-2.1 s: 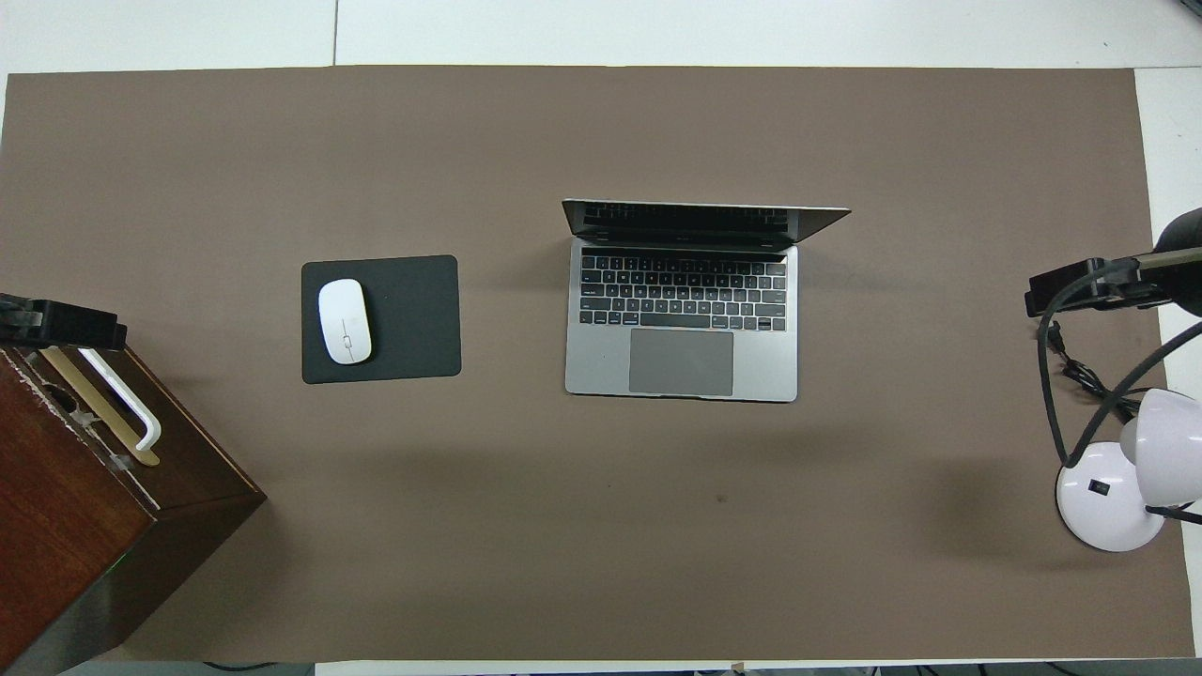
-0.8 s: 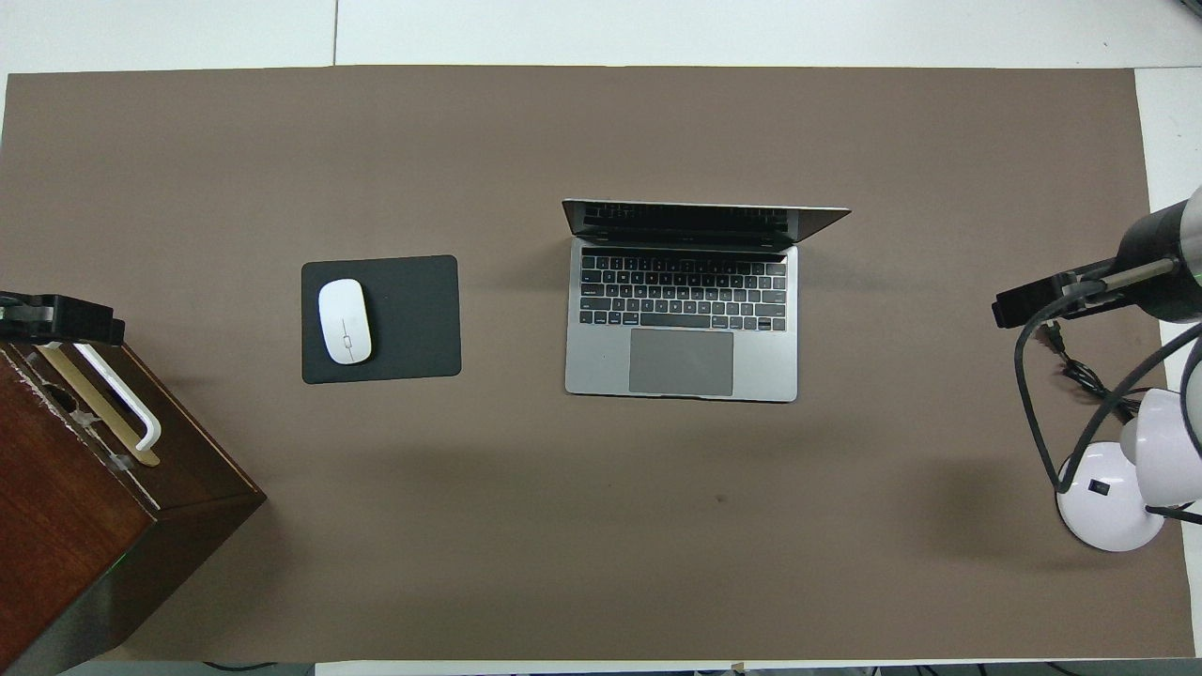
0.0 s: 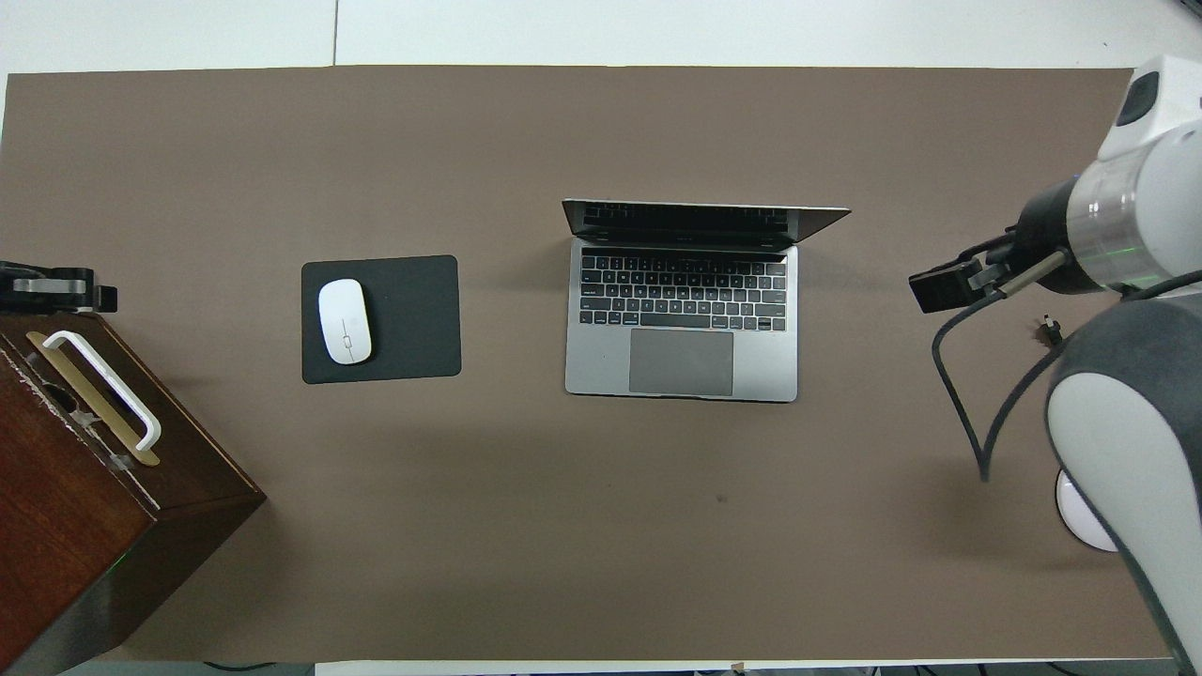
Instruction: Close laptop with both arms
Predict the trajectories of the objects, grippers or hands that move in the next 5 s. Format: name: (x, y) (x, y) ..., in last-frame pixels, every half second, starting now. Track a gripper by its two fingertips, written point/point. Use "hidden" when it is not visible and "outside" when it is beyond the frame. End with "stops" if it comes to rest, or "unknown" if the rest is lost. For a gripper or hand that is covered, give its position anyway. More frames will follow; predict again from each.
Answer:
robot's left gripper: (103, 298)/(102, 298) (242, 281)/(242, 281) (358, 324)/(357, 324) (460, 330)/(459, 330) (530, 344)/(530, 344) (581, 363)/(580, 362) (593, 363)/(593, 363) stops
robot's right gripper: (1012, 241)/(923, 286) (955, 205)/(871, 250) (890, 178)/(813, 217) (845, 158)/(772, 197) (812, 157)/(747, 184) (757, 152)/(749, 154) (721, 127)/(721, 128) (708, 140)/(707, 140) (706, 155)/(705, 155) (703, 182)/(702, 182) (713, 212)/(712, 212)

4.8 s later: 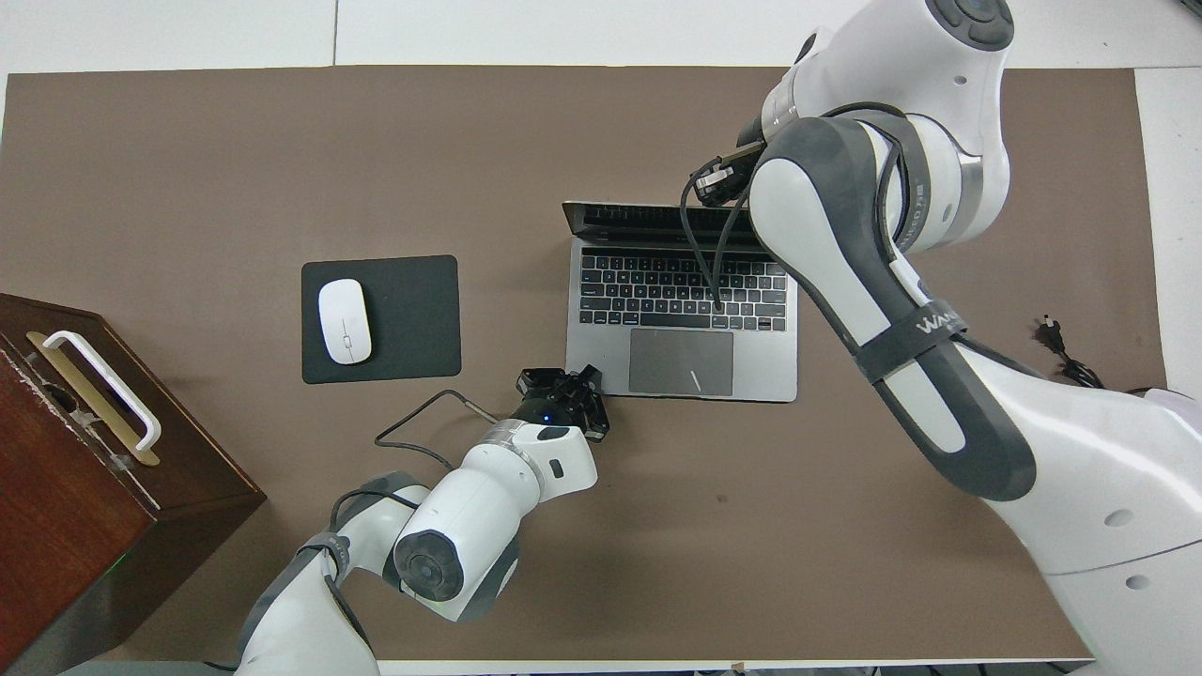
robot's right gripper: (708, 201)/(707, 201) (715, 226)/(714, 226) (717, 253)/(717, 253) (718, 267)/(718, 268) (721, 282)/(721, 282) (722, 293)/(722, 293) (722, 301)/(721, 301) (719, 309)/(719, 309) (722, 318)/(721, 318) stops

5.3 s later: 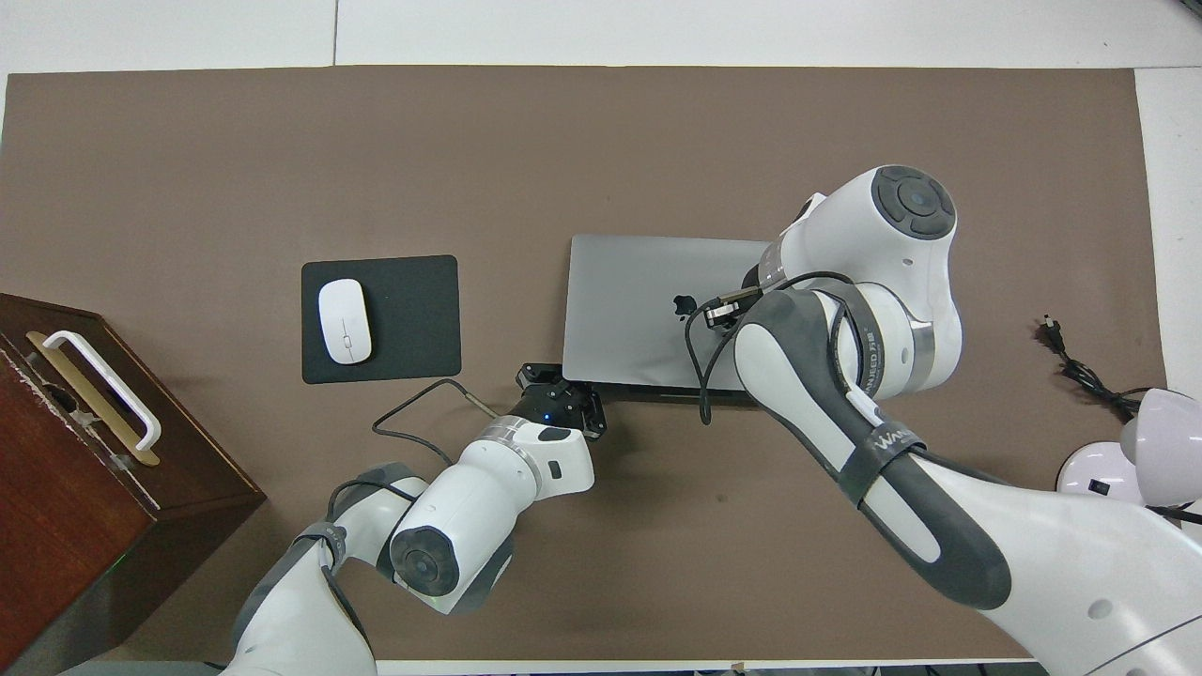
robot's left gripper: (591, 364)/(591, 364) (591, 364)/(591, 364) (591, 364)/(590, 364) (591, 364)/(590, 364) (577, 354)/(576, 354) (573, 356)/(572, 355) (557, 366)/(556, 366) (529, 390)/(529, 390) (472, 401)/(471, 400) (367, 384)/(362, 382) (309, 378)/(235, 353)
robot's right gripper: (725, 327)/(724, 327) (726, 327)/(725, 327) (725, 327)/(724, 327) (720, 329)/(720, 329) (720, 329)/(719, 329) (719, 327)/(718, 327) (717, 316)/(716, 316) (736, 297)/(687, 300) (838, 297)/(752, 308) (926, 312)/(834, 322) (978, 339)/(881, 352)

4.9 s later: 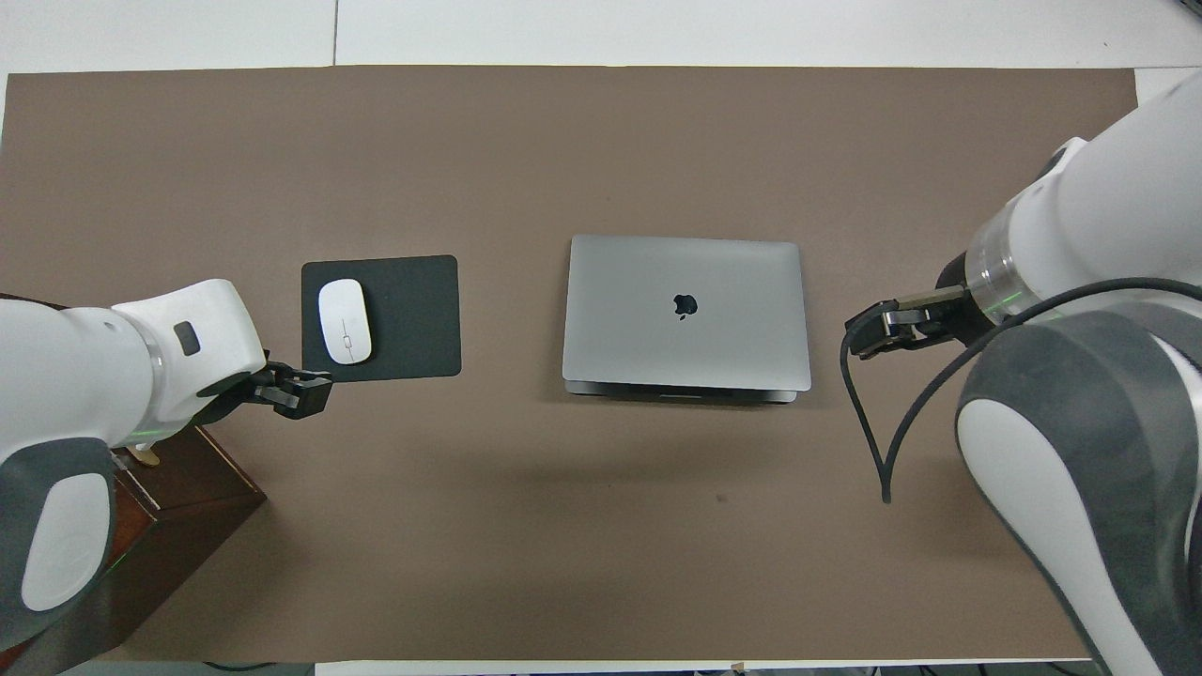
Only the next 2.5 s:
robot's left gripper: (322, 378)/(267, 358) (255, 367)/(166, 344) (131, 347)/(35, 341) (47, 331)/outside (63, 319)/outside (61, 319)/outside
robot's right gripper: (960, 335)/(863, 346) (1007, 297)/(912, 311) (1026, 284)/(931, 296) (1057, 276)/(958, 287) stops

